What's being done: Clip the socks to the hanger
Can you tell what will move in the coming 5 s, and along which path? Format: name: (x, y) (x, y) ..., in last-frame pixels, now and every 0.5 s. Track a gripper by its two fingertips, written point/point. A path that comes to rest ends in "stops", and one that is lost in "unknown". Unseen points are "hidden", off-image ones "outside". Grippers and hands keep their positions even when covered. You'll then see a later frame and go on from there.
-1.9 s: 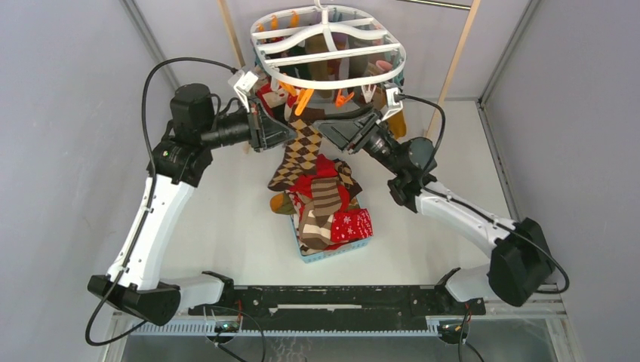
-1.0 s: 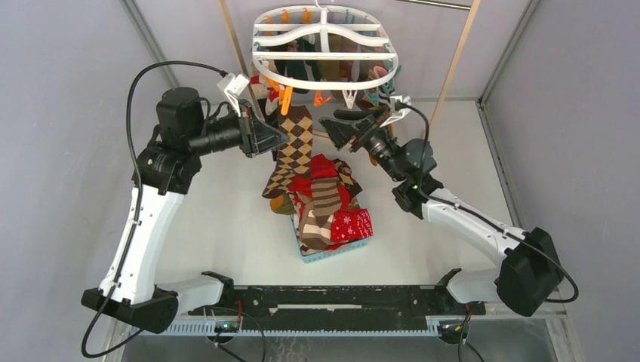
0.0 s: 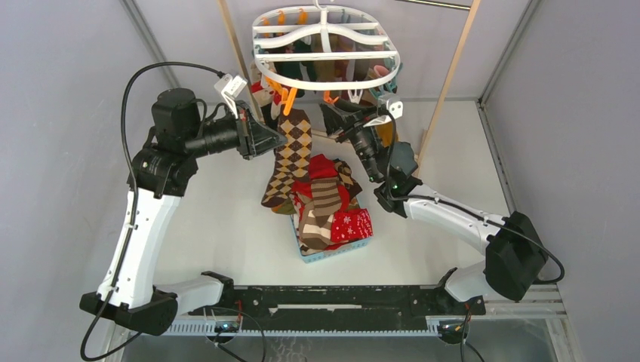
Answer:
brown argyle sock: (289, 160) (288, 160) (290, 157) (302, 144) (307, 137) (301, 145) (297, 150) (296, 152) (300, 152) (310, 148) (321, 150)
robot's left gripper: (287, 139)/(287, 139) (287, 139)/(287, 139) (285, 138)/(285, 138) (278, 132)/(279, 133) (258, 124)/(280, 134) (283, 114)/(302, 130) (296, 106)/(314, 120) (306, 101)/(321, 112) (308, 99)/(320, 106) (303, 105)/(315, 114) (300, 108)/(310, 116)
robot's right gripper: (323, 101)/(335, 97) (320, 101)/(337, 96) (319, 105)/(323, 103) (324, 105)/(327, 104) (324, 115)/(327, 114) (317, 119)/(320, 117) (308, 121)/(311, 120) (305, 124)/(307, 123) (300, 131)/(300, 131) (327, 121)/(341, 110) (338, 110)/(352, 99)

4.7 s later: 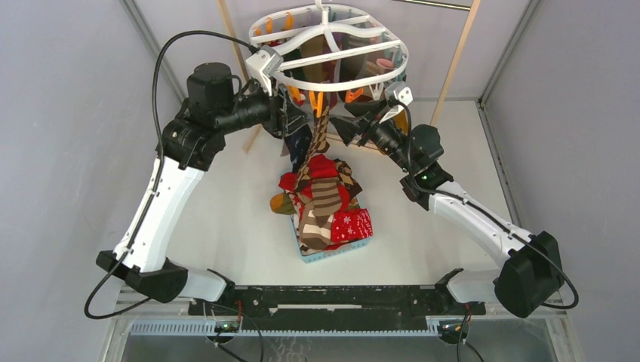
brown argyle sock: (314, 148) (327, 152) (329, 155) (329, 157) (328, 157) (321, 151) (299, 150) (294, 150) stops
robot's left gripper: (301, 107)/(313, 116) (298, 110)/(309, 119) (297, 117)/(307, 126) (297, 122)/(306, 130) (297, 124)/(306, 131) (296, 124)/(305, 132) (288, 118)/(303, 131) (287, 109)/(306, 124) (298, 100)/(317, 111) (305, 101)/(321, 109) (309, 98)/(319, 102)
robot's right gripper: (331, 115)/(345, 104) (343, 109)/(358, 97) (356, 104)/(369, 90) (358, 102)/(369, 91) (356, 102)/(363, 94) (349, 101)/(352, 99) (327, 115)/(330, 112) (311, 116)/(314, 113) (307, 116)/(310, 114) stops

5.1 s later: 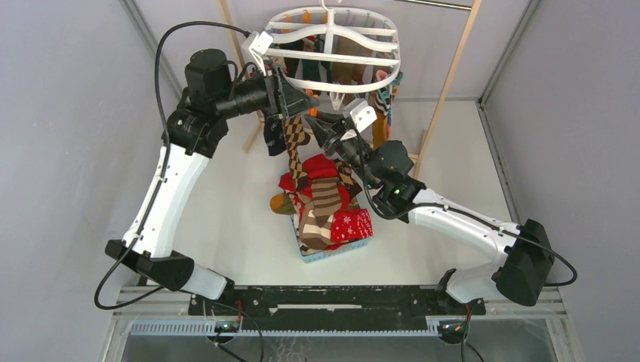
brown argyle sock: (294, 148) (290, 142) (285, 135) (284, 136) (283, 139) stops
brown striped sock: (320, 210) (320, 210) (320, 210) (319, 212) (318, 215) (321, 220) (324, 228) (327, 233) stops
red sock: (298, 187) (298, 187) (298, 187) (298, 187) (298, 187) (301, 199) (305, 216) (308, 225) stops
robot's left gripper: (311, 97)/(318, 100) (312, 91)/(312, 91) (299, 87)/(299, 87) (295, 99)/(295, 99) (293, 100)/(293, 100) (293, 101)/(293, 101) stops
robot's right gripper: (306, 116)/(309, 114) (297, 133)/(321, 112) (320, 154)/(343, 133) (307, 204)/(324, 188) (311, 197)/(322, 190) (312, 181)/(312, 181) (319, 198)/(319, 198) (326, 234)/(345, 215) (323, 205)/(344, 192) stops

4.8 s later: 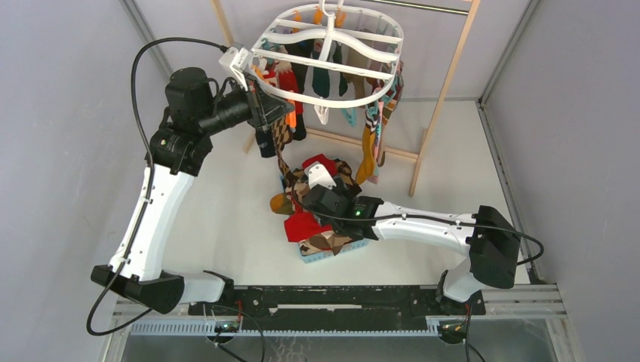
brown striped sock: (329, 237) (329, 236) (329, 236) (330, 233) (333, 227) (336, 216) (339, 210) (341, 220) (342, 231) stops
robot's right gripper: (323, 208)/(341, 196) (322, 202)/(340, 190) (329, 203)/(343, 194) (336, 197)/(336, 197) (335, 173)/(335, 173) (361, 151)/(361, 151) (326, 157)/(326, 157) (339, 203)/(339, 203) (345, 212)/(356, 211) (332, 210)/(350, 198) (332, 213)/(347, 193)

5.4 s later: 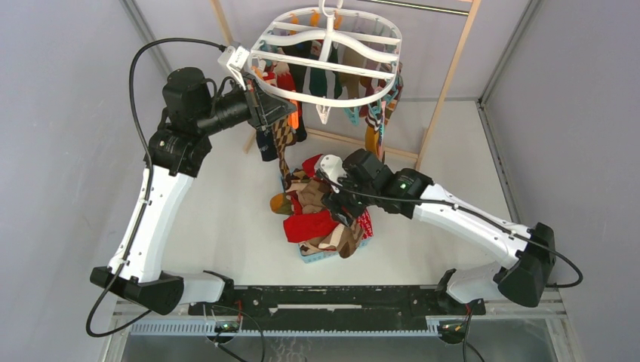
brown argyle sock: (283, 141) (283, 141) (283, 141) (284, 145) (287, 150) stops
brown striped sock: (343, 236) (342, 231) (342, 218) (334, 200) (319, 191) (315, 182) (313, 177) (312, 174) (311, 171) stops
robot's left gripper: (295, 106)/(295, 106) (295, 107)/(295, 107) (295, 107)/(295, 107) (298, 110)/(298, 110) (303, 112)/(303, 112) stops
robot's right gripper: (334, 218)/(344, 201) (339, 210)/(339, 210) (339, 178)/(339, 178) (318, 179)/(318, 179) (311, 157)/(311, 157) (309, 146)/(309, 146) (310, 141)/(310, 141) (310, 137)/(310, 137) (310, 137)/(310, 137) (310, 135)/(310, 135) (310, 130)/(310, 130)

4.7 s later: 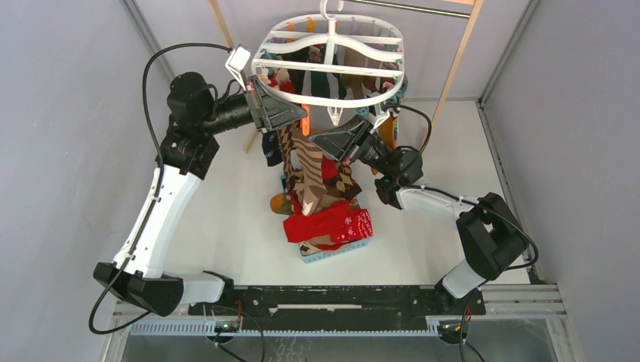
brown argyle sock: (287, 153) (288, 153) (288, 154) (290, 152) (298, 148) (291, 150) (285, 153) hidden hidden (297, 143) (286, 144)
brown striped sock: (311, 170) (310, 167) (309, 164) (305, 159) (309, 148) (310, 155) (301, 151) (301, 155) (301, 153) (311, 151) (305, 149)
robot's left gripper: (307, 112)/(307, 112) (307, 112)/(307, 112) (307, 112)/(307, 112) (306, 114)/(309, 118) (304, 125)/(310, 131) (306, 130)/(306, 130) (299, 133)/(299, 133) (298, 135)/(298, 135) (296, 133)/(296, 133) (282, 128)/(295, 133) (273, 116)/(290, 124)
robot's right gripper: (310, 133)/(310, 133) (311, 129)/(311, 129) (311, 127)/(311, 127) (313, 121)/(313, 121) (315, 118)/(315, 118) (315, 127)/(315, 121) (335, 135)/(349, 125) (332, 117)/(348, 109) (333, 110)/(342, 105) (330, 111)/(332, 109) (317, 108)/(320, 106)

